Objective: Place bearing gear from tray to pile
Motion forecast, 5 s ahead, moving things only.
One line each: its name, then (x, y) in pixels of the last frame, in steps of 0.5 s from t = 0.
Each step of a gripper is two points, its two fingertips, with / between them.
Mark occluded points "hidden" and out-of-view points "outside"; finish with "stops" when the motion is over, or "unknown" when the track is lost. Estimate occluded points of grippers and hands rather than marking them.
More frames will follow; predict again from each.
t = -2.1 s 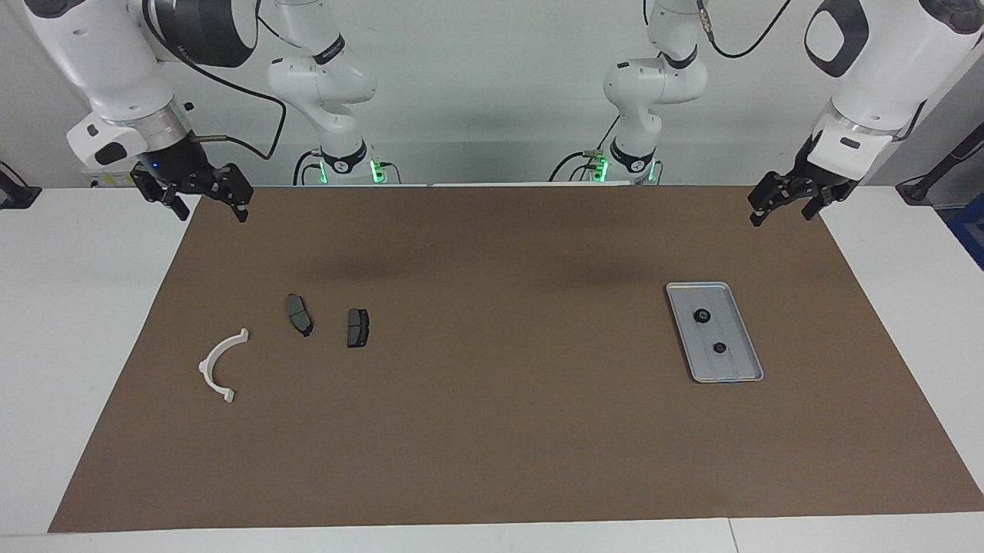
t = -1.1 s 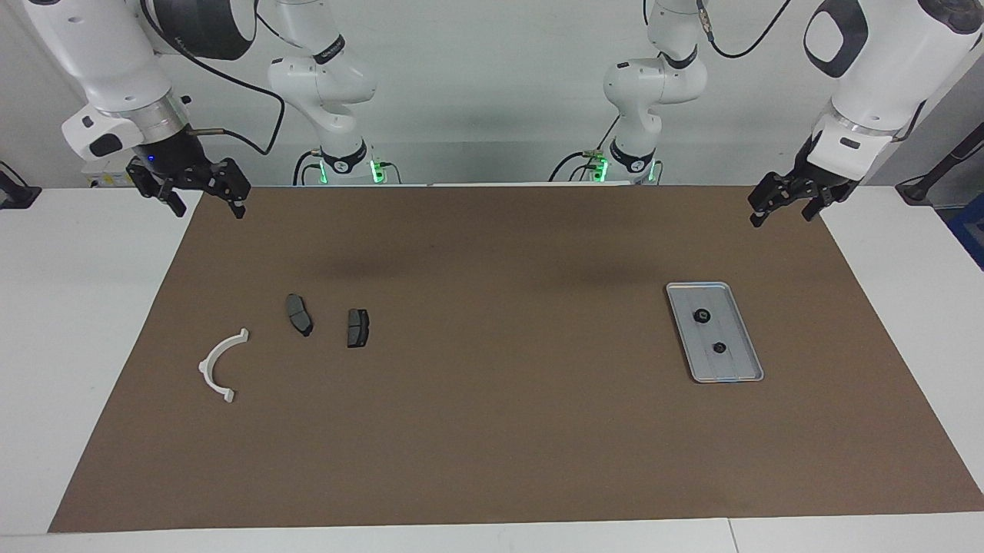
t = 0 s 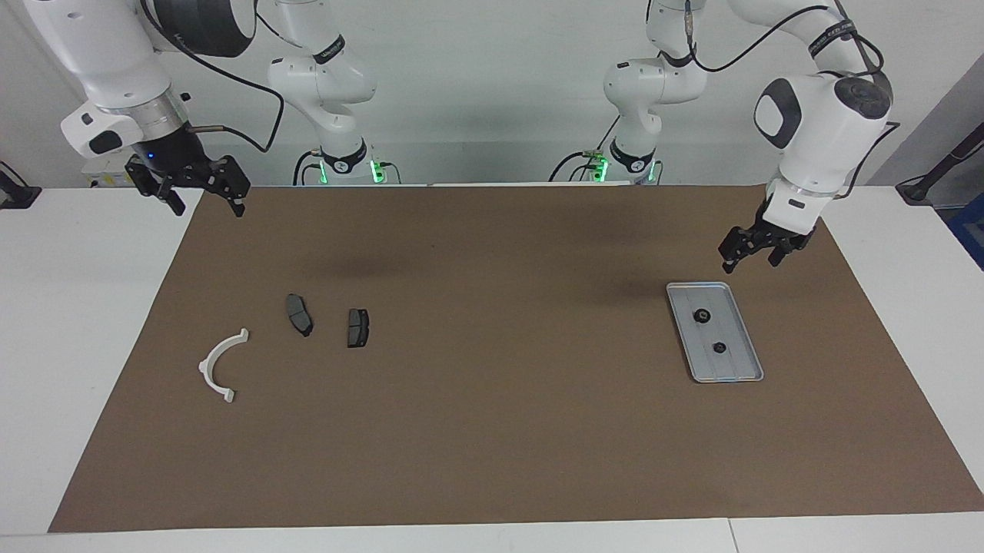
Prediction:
larger black bearing gear: (701, 315) (701, 315) (701, 315) (701, 315) (701, 315) (700, 316) (669, 317) (575, 323) (497, 338) (492, 352) (494, 353)
robot's left gripper: (732, 270)/(774, 263) (708, 297)/(746, 290) (700, 315)/(729, 309) (697, 319)/(723, 313) (696, 322)/(718, 317) (700, 322)/(713, 319) (684, 323)/(697, 318) (567, 320)/(580, 313) (496, 350)/(508, 343) (490, 358)/(503, 351) (492, 358)/(504, 351)
robot's right gripper: (183, 211)/(238, 212) (179, 211)/(235, 211) (178, 212)/(234, 212) (180, 213)/(236, 212) (181, 213)/(237, 212) (180, 213)/(235, 212) (180, 213)/(235, 213) (179, 233)/(235, 233) (235, 310)/(289, 305) (366, 322)/(416, 313) (372, 329)/(421, 320)

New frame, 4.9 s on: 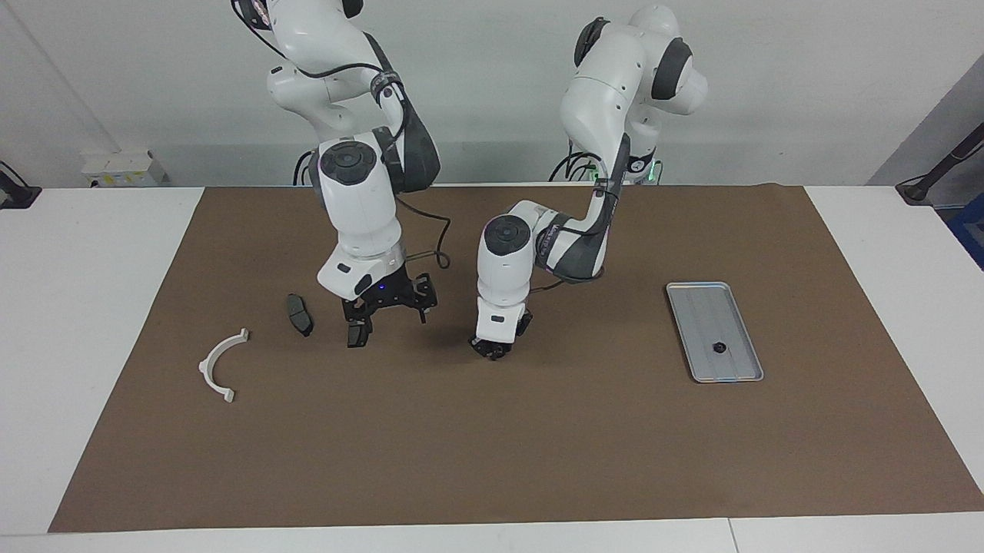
smaller black bearing gear: (718, 347) (718, 347) (718, 347) (718, 347) (718, 347) (718, 347) (718, 347) (718, 347) (716, 349) (705, 346) (678, 338)
robot's left gripper: (492, 358)/(504, 351) (492, 361)/(519, 342) (567, 347)/(602, 323) (689, 328)/(730, 316) (725, 335)/(758, 329) (711, 350)/(738, 345) (712, 354)/(736, 348) (715, 353)/(730, 350) (718, 353)/(727, 350) (705, 351)/(714, 349) (679, 341)/(688, 338)
robot's right gripper: (372, 329)/(421, 320) (372, 329)/(420, 320) (380, 326)/(428, 318) (440, 310)/(485, 300) (471, 337)/(513, 327) (465, 341)/(507, 333) (468, 335)/(510, 326) (476, 345)/(518, 335) (482, 347)/(522, 338) (482, 353)/(522, 343) (488, 354)/(516, 347)

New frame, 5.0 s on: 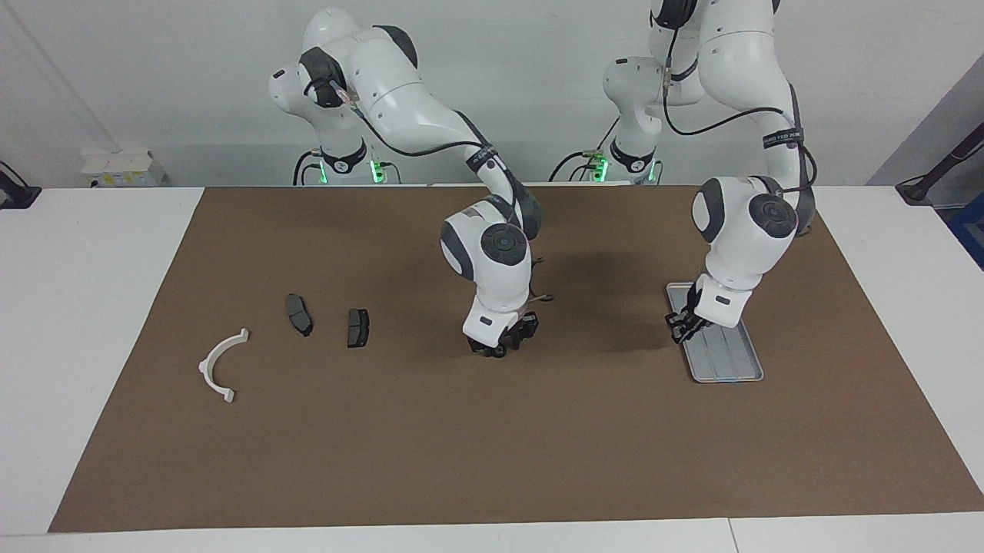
larger black bearing gear: (498, 350) (499, 346) (378, 359) (288, 377) (293, 384) (263, 380) (261, 375) (268, 370) stops
smaller black bearing gear: (678, 338) (666, 336) (607, 332) (510, 331) (487, 343) stops
robot's left gripper: (679, 342)/(688, 339) (669, 340)/(678, 336) (611, 335)/(620, 331) (508, 335)/(518, 331) (482, 349)/(491, 345) (483, 348)/(492, 343) (486, 348)/(495, 343) (483, 350)/(498, 341) (516, 343)/(549, 318) (672, 290)/(704, 265) (788, 216)/(822, 199)
robot's right gripper: (488, 354)/(516, 347) (498, 348)/(514, 344) (374, 362)/(392, 356) (278, 381)/(297, 374) (287, 390)/(304, 382) (253, 386)/(269, 378) (257, 380)/(273, 371) (259, 376)/(279, 367) (268, 356)/(317, 339) (409, 306)/(458, 298) (471, 315)/(516, 308)

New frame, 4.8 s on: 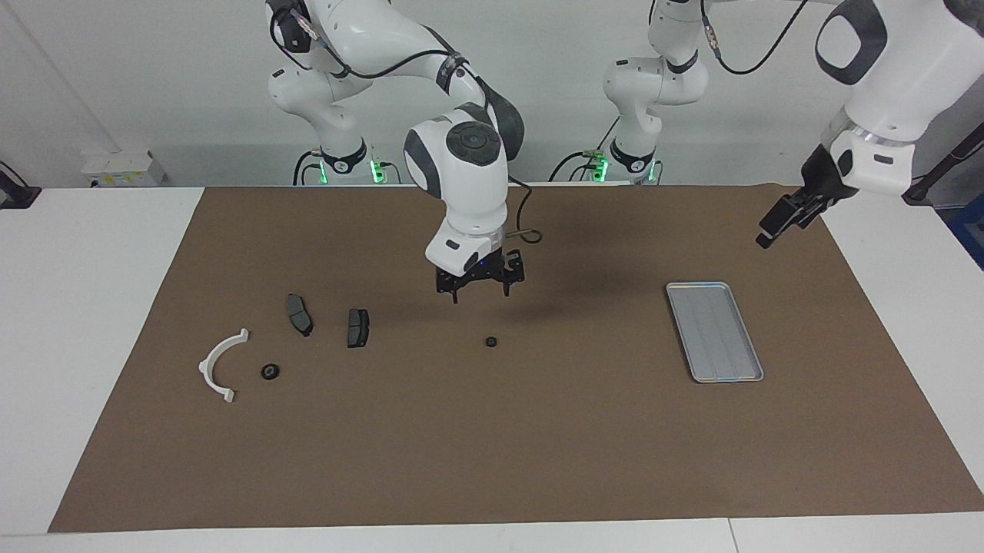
smaller black bearing gear: (490, 341) (490, 341) (490, 341) (490, 341) (490, 341) (489, 341) (427, 346) (357, 360) (303, 372) (304, 364) (307, 359)
robot's left gripper: (766, 244)/(800, 225) (787, 207)/(822, 193) (776, 209)/(814, 195) (769, 209)/(812, 196) (760, 207)/(807, 197) (753, 206)/(803, 201) stops
robot's right gripper: (456, 299)/(503, 293) (476, 334)/(519, 327) (472, 342)/(513, 336) (474, 343)/(508, 338) (476, 343)/(506, 339) (485, 343)/(496, 342) (434, 346)/(445, 344) (321, 364)/(333, 360) (299, 374)/(311, 369) (300, 365)/(311, 361) (303, 362)/(313, 357)

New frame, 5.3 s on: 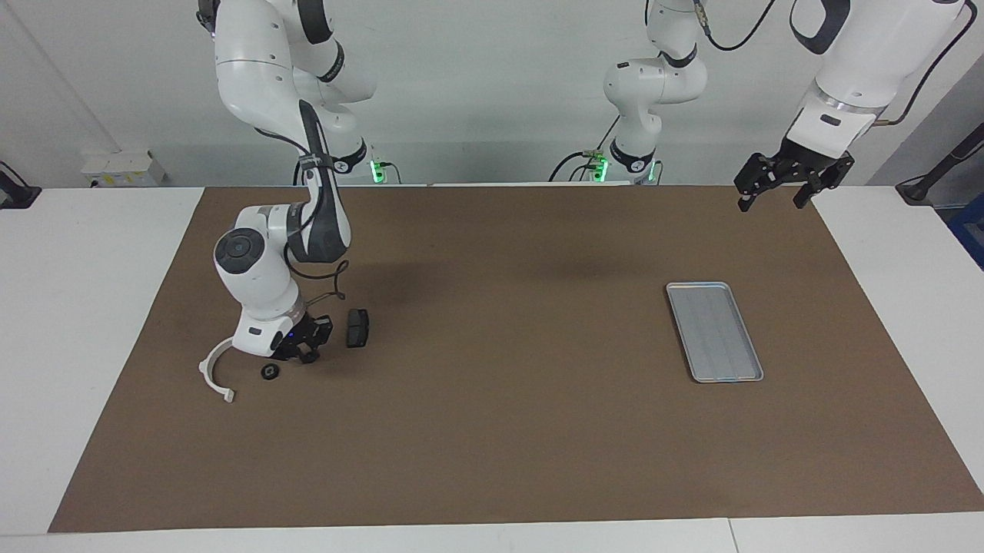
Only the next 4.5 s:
robot's right gripper: (304, 360)/(315, 355) (306, 361)/(316, 356) (291, 361)/(321, 350) (232, 312)/(291, 298) (205, 186)/(267, 181) (188, 193)/(247, 190) (208, 176)/(265, 172) (204, 175)/(261, 172) (211, 187)/(266, 184) (214, 191)/(268, 188)

